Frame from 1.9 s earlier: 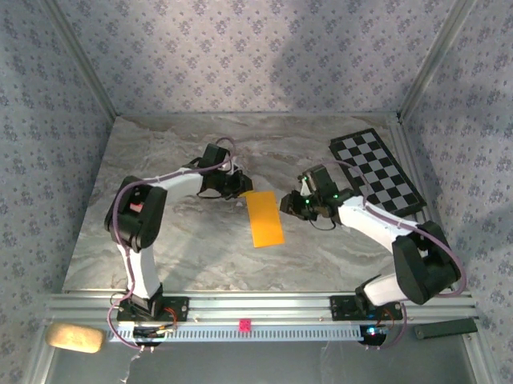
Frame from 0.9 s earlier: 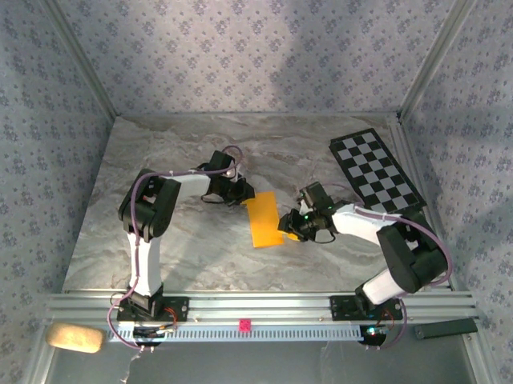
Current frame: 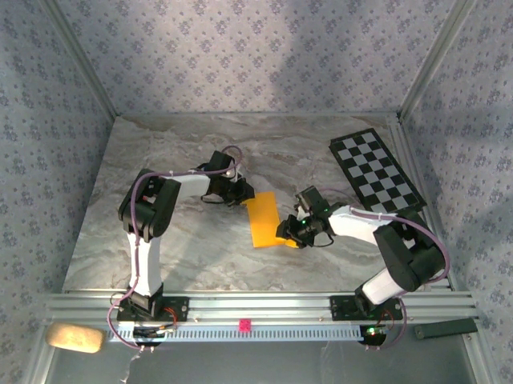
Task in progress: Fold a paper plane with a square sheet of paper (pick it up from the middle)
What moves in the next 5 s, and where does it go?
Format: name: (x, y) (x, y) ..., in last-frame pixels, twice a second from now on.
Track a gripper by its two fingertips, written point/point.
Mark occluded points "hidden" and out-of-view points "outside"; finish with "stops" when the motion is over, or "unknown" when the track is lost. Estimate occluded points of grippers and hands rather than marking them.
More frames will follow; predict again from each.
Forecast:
robot's right gripper: (278, 238)/(286, 243) (275, 235)/(282, 240) (279, 241)/(286, 246) (275, 235)/(282, 240) (270, 237)/(277, 243) (267, 241)/(274, 247) (268, 241)/(275, 248) (270, 236)/(277, 243) (272, 229)/(280, 236) (271, 221)/(280, 228) (270, 215)/(279, 221)

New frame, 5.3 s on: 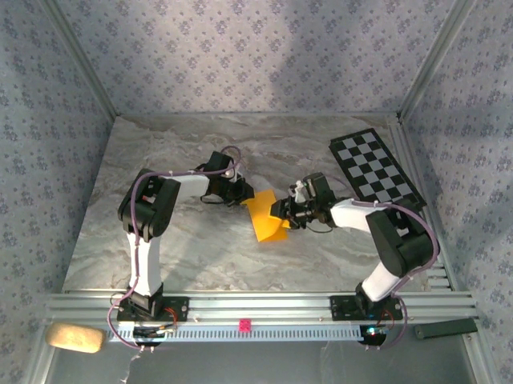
robot's left gripper: (253, 200)/(255, 199) (253, 200)/(255, 199) (254, 200)/(256, 198) (254, 192)/(260, 189) (262, 203)/(265, 201) (259, 212)/(261, 211) (258, 212)/(261, 211) (260, 209)/(268, 211) (264, 236)/(274, 246) (266, 229)/(277, 241) (274, 229)/(279, 235)

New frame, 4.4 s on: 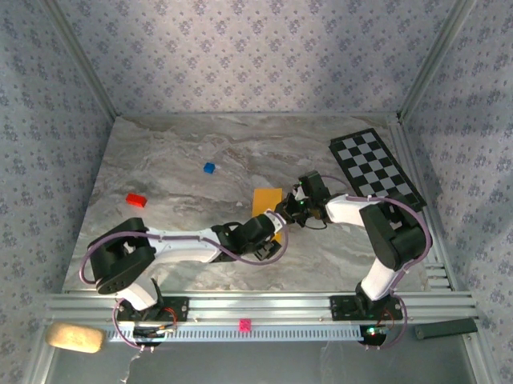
robot's left gripper: (265, 231)/(276, 243) (272, 228)/(280, 236) (276, 232)/(276, 232) (274, 227)/(274, 227) (275, 226)/(275, 226) (274, 224)/(274, 224) (272, 221)/(272, 221) (272, 218)/(272, 218) (272, 218)/(272, 218) (272, 218)/(275, 219) (272, 215)/(276, 216)
robot's right gripper: (274, 214)/(275, 215) (274, 214)/(275, 215) (274, 214)/(276, 215) (285, 207)/(292, 214) (290, 220)/(293, 222) (278, 236)/(278, 236) (283, 236)/(283, 236) (287, 234)/(287, 234) (280, 230)/(280, 230) stops

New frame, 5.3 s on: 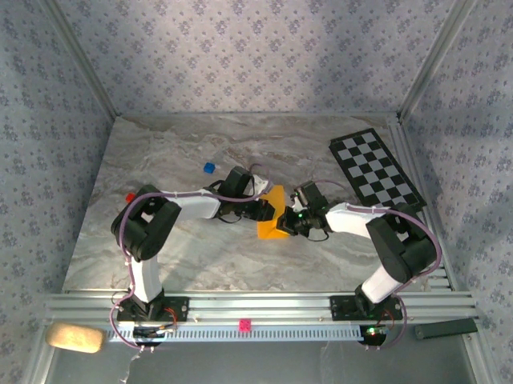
robot's left gripper: (275, 215)/(275, 216) (273, 214)/(273, 214) (272, 210)/(272, 210) (269, 213)/(269, 213) (268, 212)/(268, 212) stops

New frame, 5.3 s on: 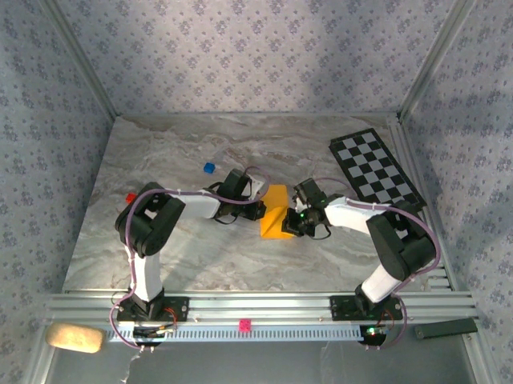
robot's right gripper: (283, 231)/(285, 231) (271, 212)/(271, 212) (265, 216)/(265, 216) (268, 222)/(268, 222) (270, 213)/(270, 213) (274, 215)/(274, 215) (280, 208)/(281, 209) (287, 208)/(287, 208) (287, 201)/(287, 201) (278, 213)/(278, 214) (279, 214)/(279, 214)

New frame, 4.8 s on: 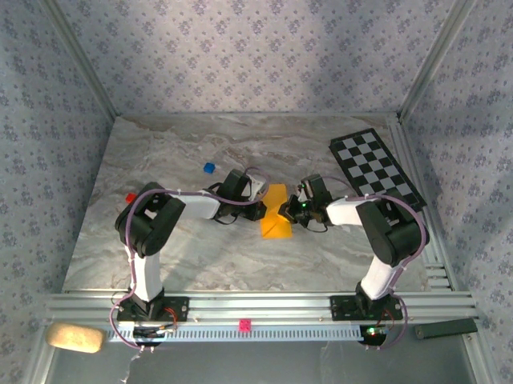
robot's left gripper: (264, 212)/(265, 212) (264, 201)/(265, 201) (278, 222)/(278, 222) (277, 228)/(277, 228) (273, 232)/(273, 232) (269, 236)/(269, 236) (265, 240)/(265, 240) (274, 220)/(274, 220) (270, 227)/(270, 227) stops

